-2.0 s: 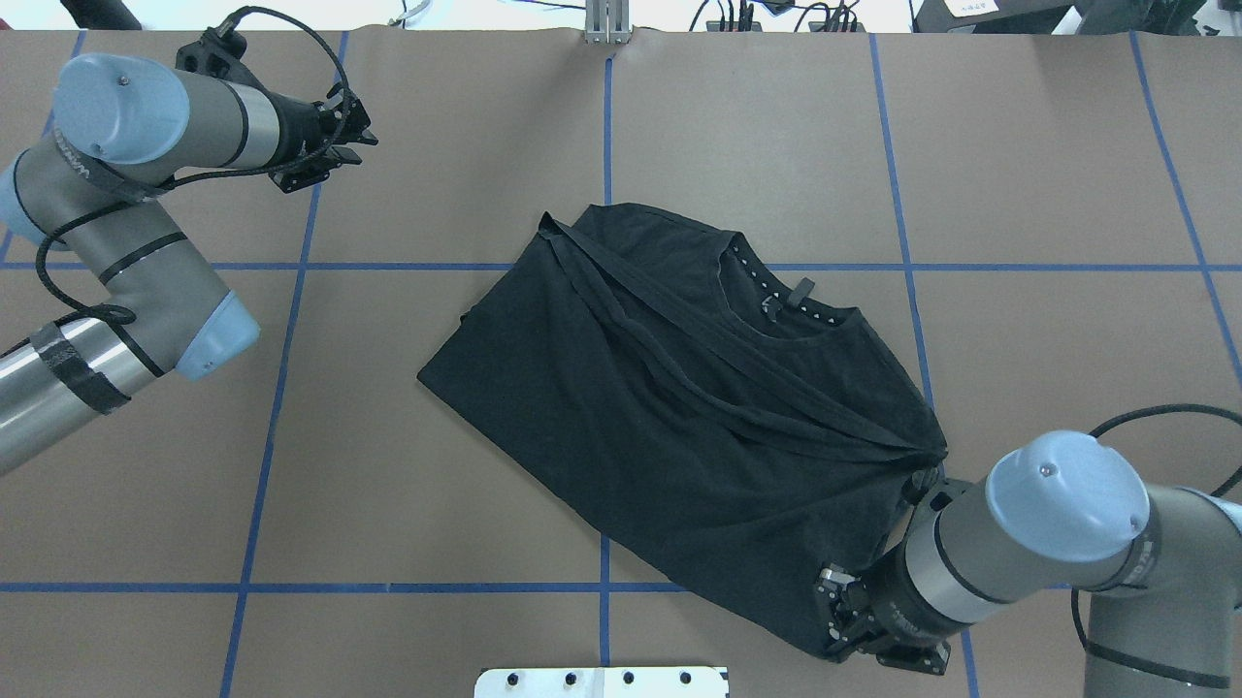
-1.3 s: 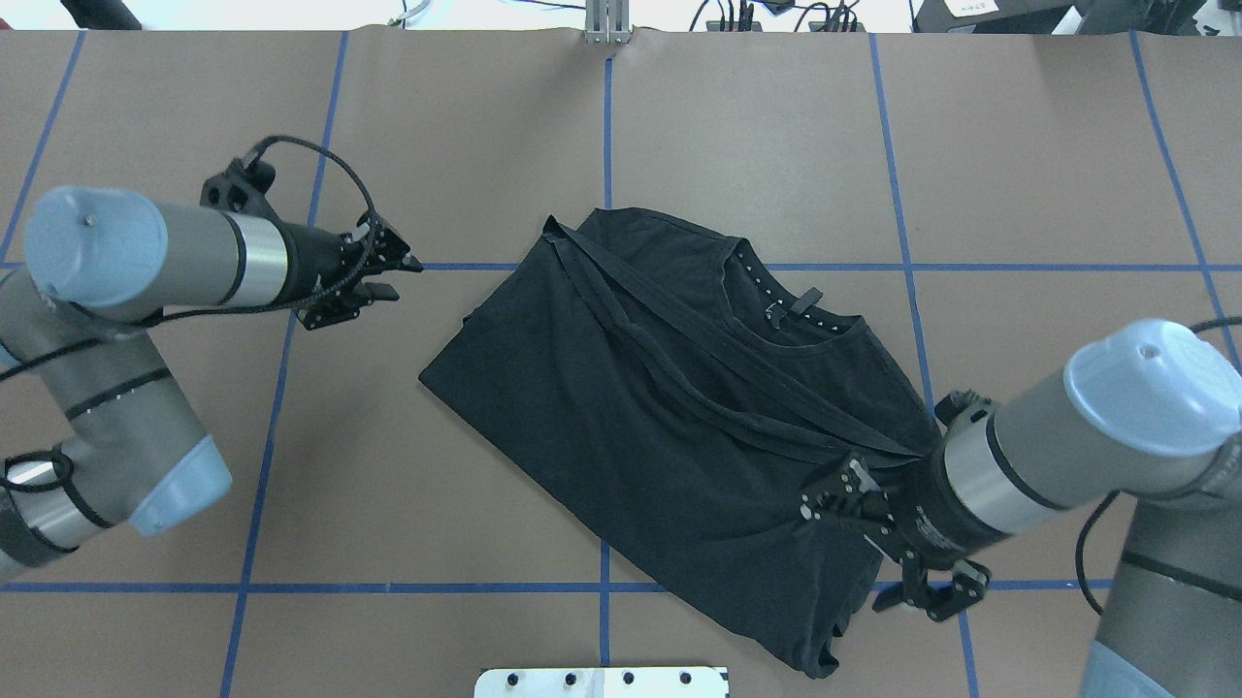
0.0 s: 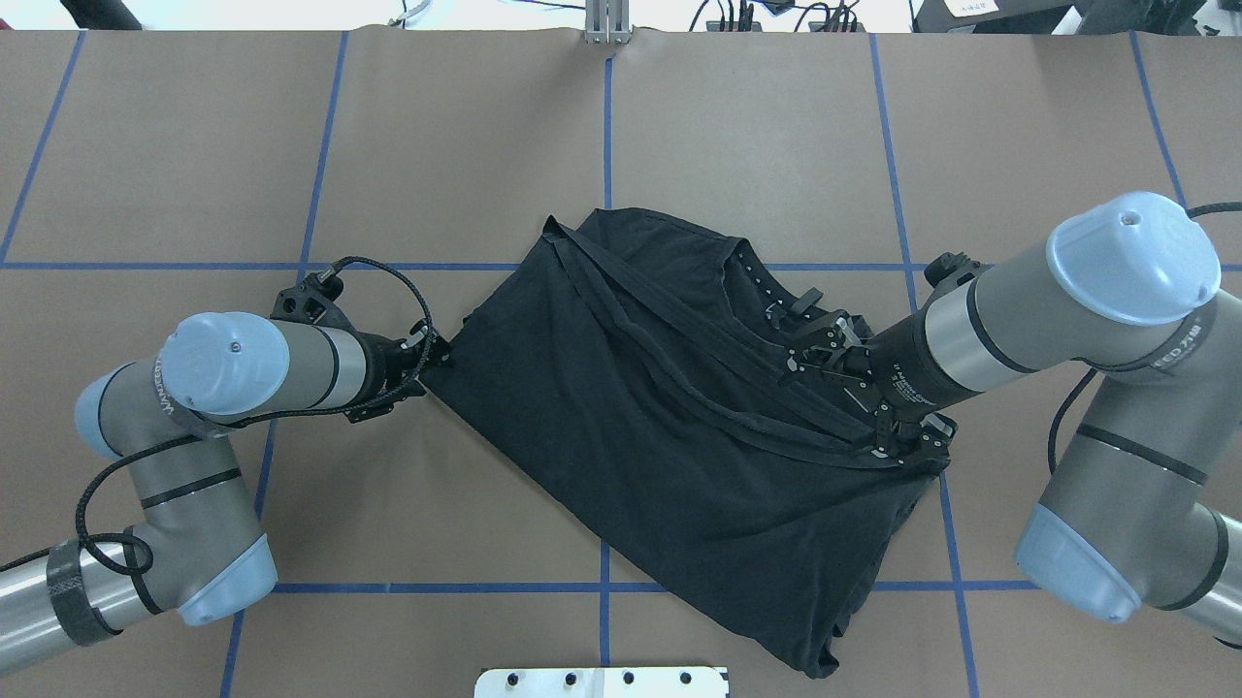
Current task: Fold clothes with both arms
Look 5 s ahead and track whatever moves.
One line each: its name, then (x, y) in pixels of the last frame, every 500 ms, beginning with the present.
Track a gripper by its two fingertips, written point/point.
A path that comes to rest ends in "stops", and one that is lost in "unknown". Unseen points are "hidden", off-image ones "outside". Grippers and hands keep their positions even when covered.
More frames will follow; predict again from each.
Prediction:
black T-shirt: (691, 425) (691, 425) (692, 425) (687, 420) (629, 372) (586, 309) (576, 290) stops
robot's left gripper: (422, 388)/(449, 362) (424, 388)/(448, 365) (427, 384)/(442, 369) (426, 352)/(426, 351) (408, 223)/(409, 222) (439, 101)/(439, 101) (460, 58)/(462, 57) (444, 64)/(472, 45) (361, 124)/(409, 94) (287, 170)/(339, 148) (265, 184)/(319, 162)
robot's right gripper: (786, 383)/(849, 446) (789, 383)/(851, 445) (789, 384)/(851, 445) (787, 380)/(849, 442) (789, 355)/(850, 419) (791, 324)/(849, 389) (777, 314)/(835, 376) (723, 309)/(781, 367) (668, 347)/(738, 380) (647, 384)/(710, 378) (639, 400)/(672, 388)

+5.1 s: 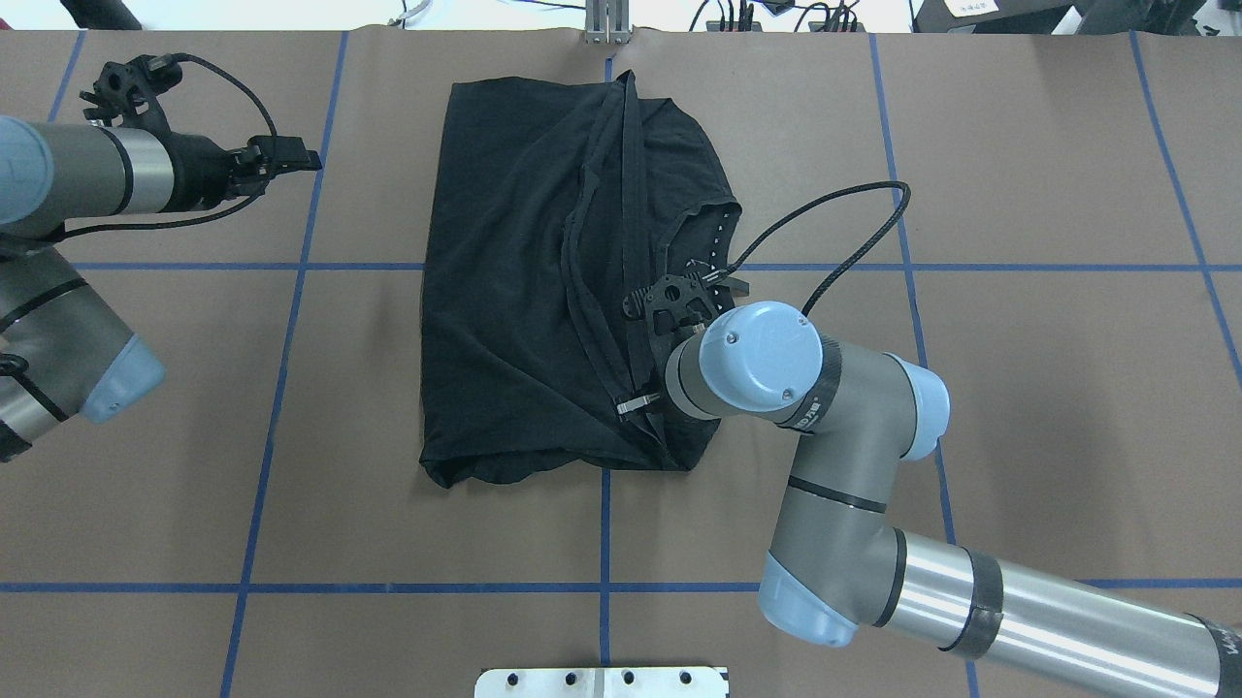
robot's right gripper: (639, 404)/(669, 393) (639, 417)/(665, 406) (656, 415)/(656, 415) (679, 419)/(679, 419) (705, 422)/(706, 421) (687, 429)/(729, 412) (678, 427)/(706, 415) (655, 428)/(679, 417) (657, 436)/(679, 425) (666, 433)/(672, 430) (675, 427)/(675, 427)

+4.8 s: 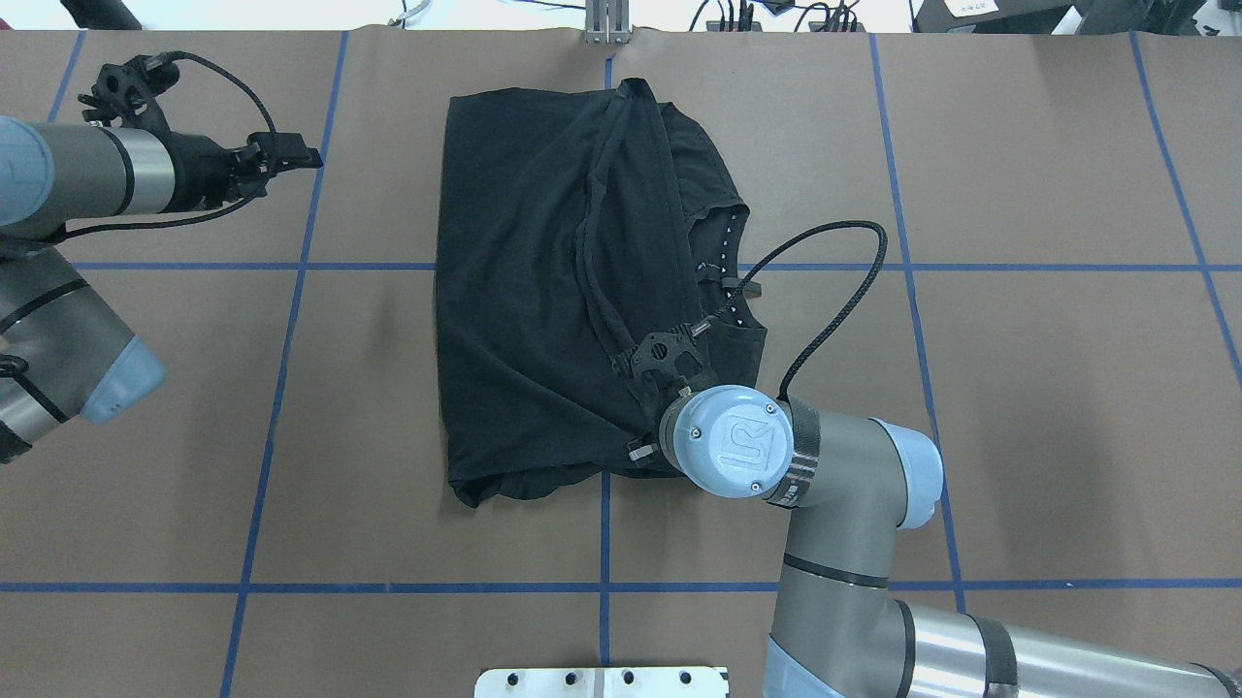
black T-shirt: (586, 293) (590, 298) (601, 309) (608, 316) (612, 321) stops
robot's right gripper: (671, 428)/(671, 428) (699, 431)/(699, 431) (732, 456)/(732, 456) (743, 482)/(743, 482) (740, 494)/(758, 488) (721, 492)/(762, 493) (718, 480)/(753, 500) (721, 471)/(760, 496) (723, 464)/(765, 492) stops

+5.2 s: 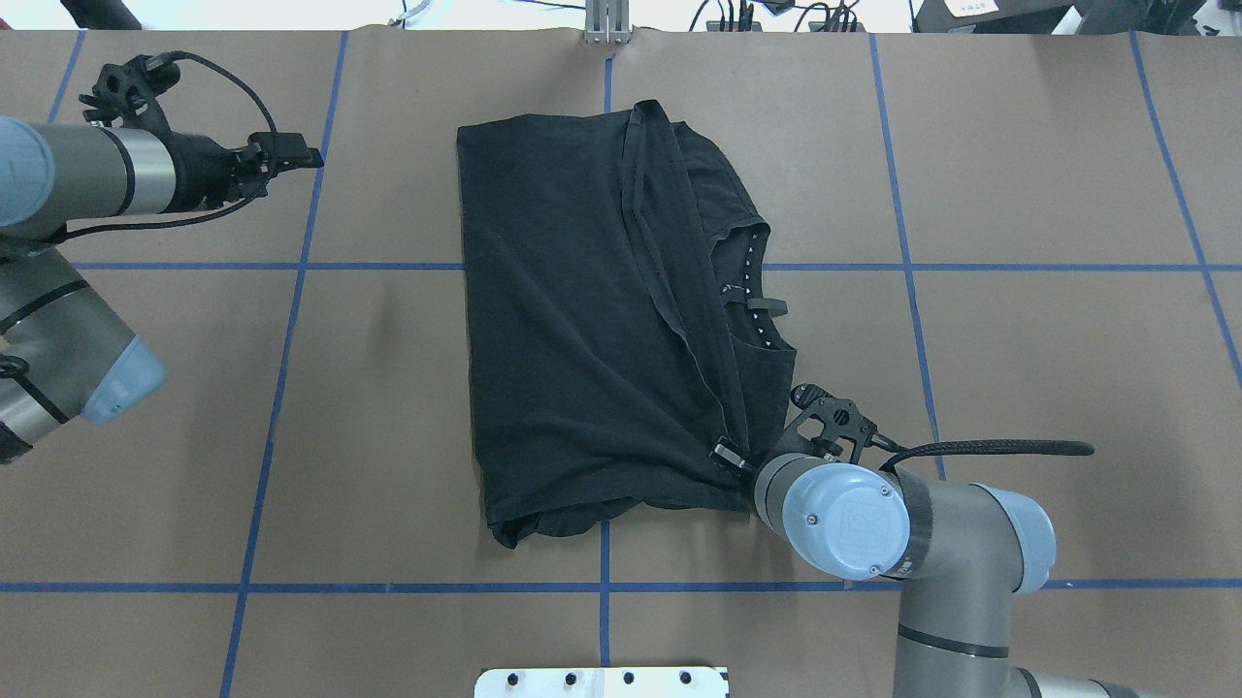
robot's left gripper: (267, 186)/(320, 161) (267, 186)/(320, 160) (288, 207)/(334, 168) (371, 339)/(406, 281) (431, 457)/(465, 395) (456, 495)/(493, 439) (468, 510)/(503, 459) (470, 527)/(503, 480) (480, 524)/(502, 491) (494, 514)/(495, 514) (482, 526)/(483, 526)
robot's right gripper: (732, 460)/(769, 484) (747, 471)/(749, 472) (741, 467)/(742, 468) (741, 478)/(742, 479) (747, 484)/(748, 485) stops

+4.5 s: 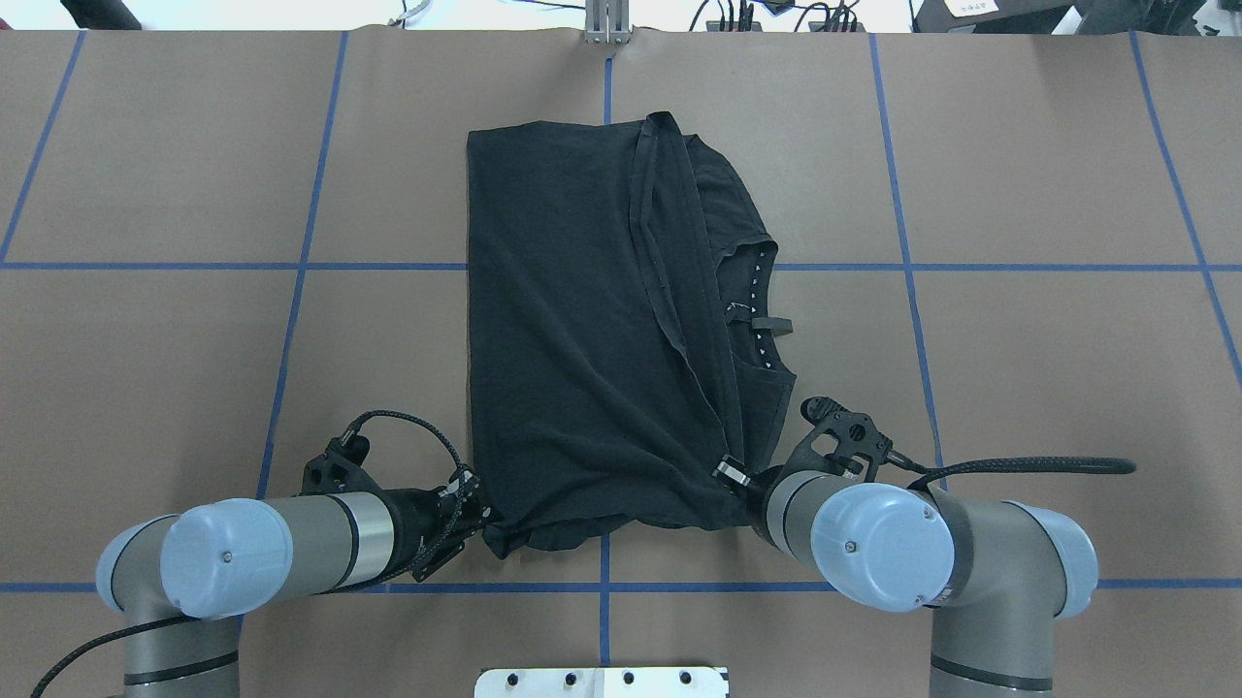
black T-shirt: (619, 334) (619, 348) (626, 378) (628, 399) (629, 353) (628, 320) (624, 305) (621, 297) stops
robot's left gripper: (494, 514)/(495, 514) (482, 527)/(483, 526) (493, 539)/(493, 539) (477, 554)/(478, 553) (482, 437)/(482, 437) (467, 310)/(467, 309) (457, 246)/(457, 246) (456, 222)/(457, 221) (461, 200)/(464, 196) (453, 157)/(472, 122) (431, 157)/(454, 125)
robot's right gripper: (745, 488)/(746, 489) (748, 489)/(749, 490) (756, 525)/(757, 526) (770, 545)/(771, 546) (763, 411)/(764, 412) (754, 308)/(755, 309) (743, 262)/(743, 263) (727, 237)/(728, 238) (711, 206)/(713, 209) (693, 130)/(729, 173) (678, 159)/(727, 213)

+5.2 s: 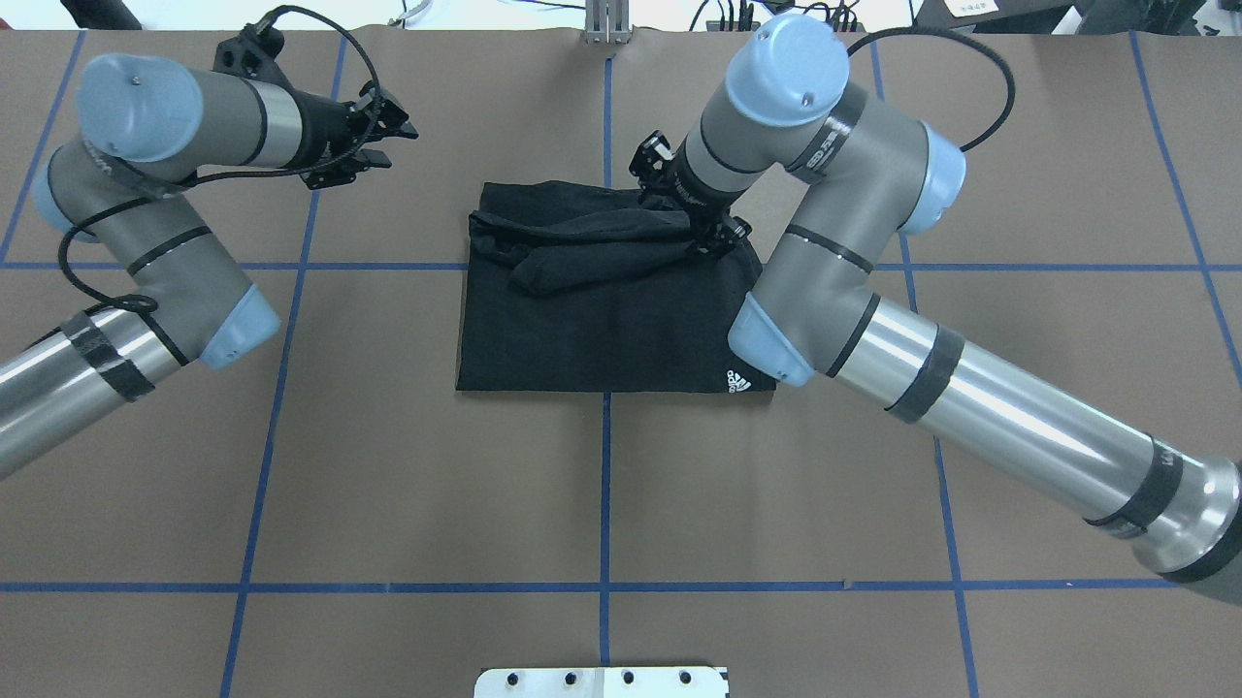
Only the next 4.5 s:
robot's left gripper: (396, 160)/(421, 133) (304, 158)/(332, 135) (268, 163)/(297, 138) (253, 172)/(282, 148) (237, 180)/(266, 155) (225, 181)/(256, 156) (215, 188)/(246, 163) (209, 192)/(240, 169) stops
robot's right gripper: (643, 204)/(691, 251) (604, 295)/(609, 299) (583, 302)/(583, 302) (578, 277)/(578, 277) (588, 208)/(588, 208) (576, 151)/(576, 151) (536, 221)/(536, 221) (544, 254)/(544, 254) (537, 218)/(537, 218) (530, 156)/(530, 156)

